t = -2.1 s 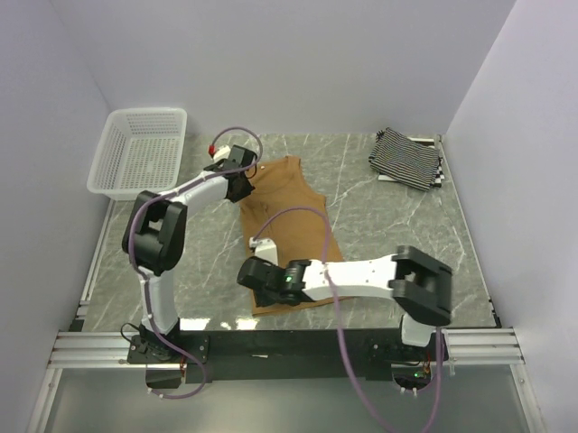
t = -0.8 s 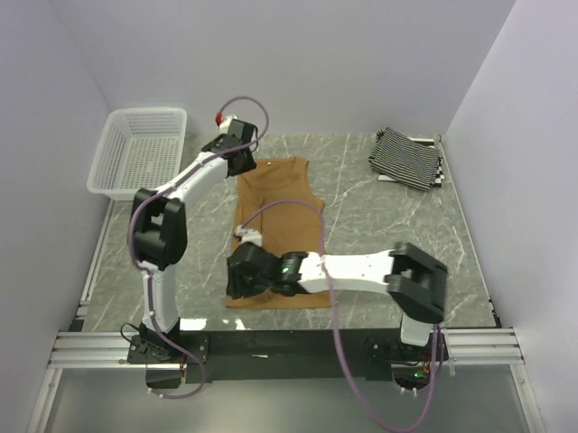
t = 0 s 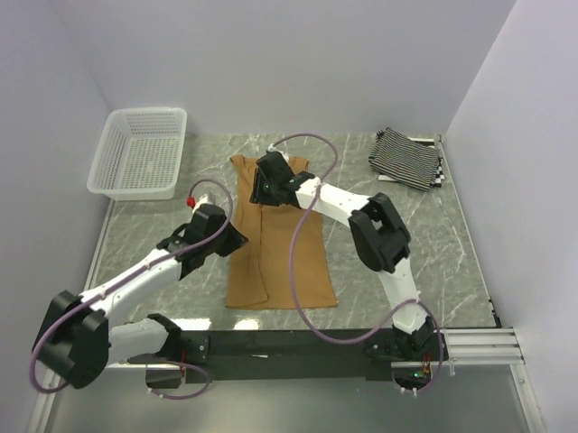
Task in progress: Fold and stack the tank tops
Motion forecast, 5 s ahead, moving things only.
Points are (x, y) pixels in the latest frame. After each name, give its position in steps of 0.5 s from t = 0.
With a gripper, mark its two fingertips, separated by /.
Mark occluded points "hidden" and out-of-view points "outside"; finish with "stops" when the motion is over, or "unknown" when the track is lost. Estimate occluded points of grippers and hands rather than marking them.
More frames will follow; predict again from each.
robot's left gripper: (247, 240)/(247, 240) (262, 271)/(262, 271) (260, 283)/(260, 283) (255, 286)/(255, 286) (252, 289)/(252, 289) (251, 291)/(252, 291) (255, 280)/(264, 278) (291, 302)/(301, 303) (322, 313)/(331, 315) (323, 319)/(326, 320) (322, 322)/(322, 322)
robot's right gripper: (252, 200)/(261, 202) (256, 202)/(262, 202) (263, 203)/(263, 203) (267, 201)/(267, 201) (270, 200)/(278, 201) (301, 184)/(312, 187) (323, 219)/(335, 222) (330, 220)/(330, 220) (333, 220)/(333, 220) (333, 220)/(333, 220) (342, 224)/(342, 224)

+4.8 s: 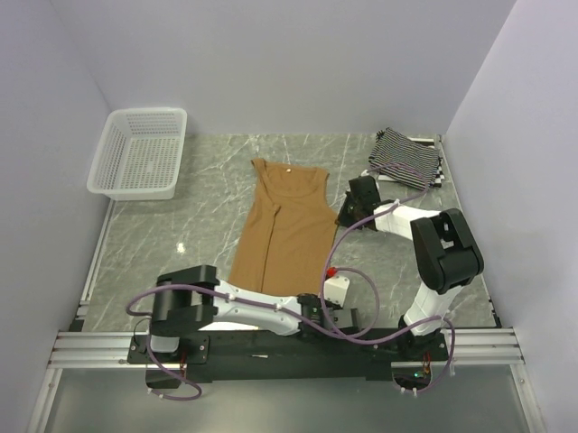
brown tank top: (284, 244) (288, 242) (280, 240) (278, 240) (278, 240) (278, 240) (278, 240) (282, 229) (285, 217) stops
robot's left gripper: (325, 323)/(325, 323) (309, 318)/(309, 318) (283, 314)/(283, 314) (263, 310)/(263, 310) (255, 310)/(255, 310) (255, 302)/(262, 301) (236, 269)/(245, 265) (235, 279)/(245, 276) (238, 276)/(251, 272) (240, 286)/(252, 281) (244, 285)/(255, 280)
robot's right gripper: (338, 222)/(338, 222) (339, 221)/(339, 221) (303, 208)/(303, 208) (293, 208)/(293, 208) (287, 211)/(288, 212) (288, 204)/(298, 205) (304, 225)/(314, 226) (310, 206)/(310, 206) (311, 187)/(324, 188) (323, 238)/(337, 239) (321, 271)/(334, 274)

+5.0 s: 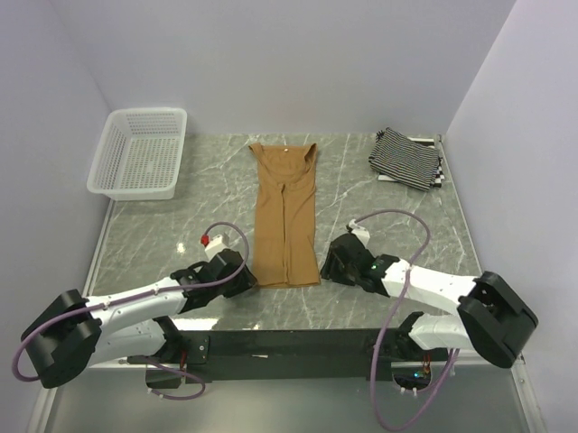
brown tank top: (285, 216) (285, 216) (287, 224) (290, 234) (290, 229) (289, 221) (289, 216) (289, 211) (290, 213) (292, 223) (295, 254)
robot's left gripper: (244, 284)/(255, 280) (253, 278)/(258, 275) (255, 281)/(255, 281) (260, 308)/(260, 308) (264, 271)/(264, 271) (262, 222)/(262, 222) (250, 205)/(265, 197) (255, 236)/(268, 231) (259, 250)/(268, 246) (265, 265)/(265, 265) (254, 283)/(265, 279)
robot's right gripper: (321, 272)/(334, 275) (311, 277)/(322, 279) (313, 288)/(313, 288) (323, 313)/(323, 313) (319, 282)/(319, 282) (316, 229)/(316, 229) (311, 204)/(324, 206) (315, 240)/(328, 241) (316, 253)/(323, 253) (324, 271)/(324, 271) (325, 296)/(337, 296)

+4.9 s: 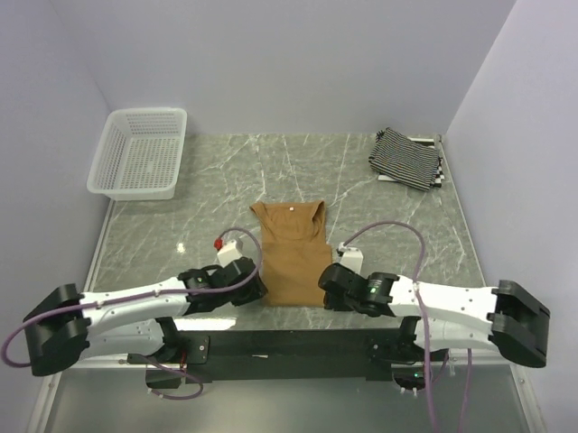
robot's left gripper: (254, 293)/(266, 289) (221, 217)/(221, 217) (243, 208)/(243, 208) (262, 210)/(262, 210) (262, 209)/(262, 209) (265, 206)/(265, 206) (272, 206)/(272, 206) (275, 208)/(275, 208) (270, 203)/(270, 203) (279, 191)/(280, 191) (314, 197)/(314, 197)
robot's right gripper: (325, 300)/(336, 300) (330, 224)/(337, 226) (297, 212)/(297, 212) (275, 214)/(275, 214) (265, 214)/(265, 214) (265, 208)/(265, 208) (269, 198)/(269, 198) (290, 187)/(292, 187) (324, 203)/(328, 205) (333, 206)/(337, 208) (327, 207)/(331, 209)

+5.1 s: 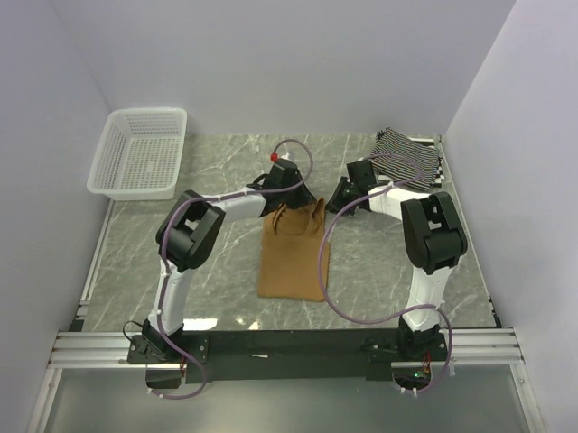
brown tank top: (294, 250) (294, 250) (294, 248) (294, 247) (294, 247) (295, 245) (296, 240) (298, 236) stops
robot's left gripper: (315, 200)/(315, 200) (317, 203)/(317, 203) (316, 202)/(316, 202) (311, 195)/(311, 195) (297, 190)/(297, 190) (289, 198)/(289, 198) (277, 198)/(278, 198) (262, 223)/(267, 219) (260, 281)/(269, 277) (263, 278)/(270, 274) (265, 280)/(272, 275)
robot's right gripper: (326, 207)/(329, 209) (321, 203)/(324, 205) (319, 199)/(321, 201) (316, 201)/(319, 203) (313, 197)/(316, 199) (308, 200)/(311, 202) (312, 187)/(315, 189) (318, 188)/(327, 191) (338, 267)/(348, 270) (334, 271)/(344, 275) (329, 273)/(337, 276)

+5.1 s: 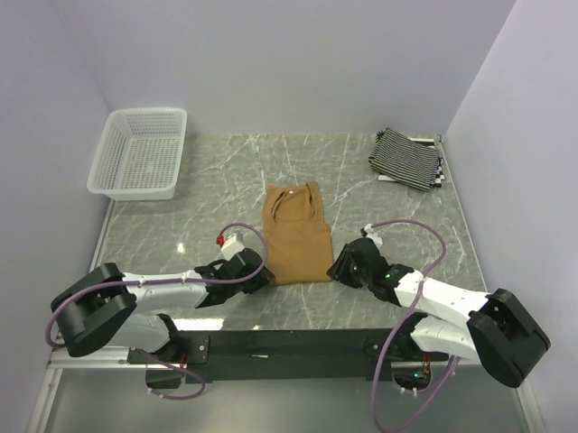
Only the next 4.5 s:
brown tank top: (298, 235) (299, 239) (300, 249) (298, 237) (295, 216) (293, 204) (293, 205) (293, 205) (294, 204) (305, 198)
robot's left gripper: (267, 280)/(273, 276) (273, 281)/(273, 281) (274, 295)/(274, 295) (271, 242)/(271, 242) (269, 185)/(269, 185) (254, 180)/(266, 171) (253, 200)/(264, 193) (255, 211)/(264, 205) (261, 211)/(270, 206) (254, 201)/(265, 195)
robot's right gripper: (328, 272)/(336, 275) (334, 277)/(334, 277) (335, 291)/(335, 291) (332, 245)/(332, 245) (327, 188)/(327, 188) (324, 184)/(336, 189) (315, 205)/(331, 211) (310, 208)/(324, 214) (311, 211)/(311, 211) (325, 198)/(325, 198)

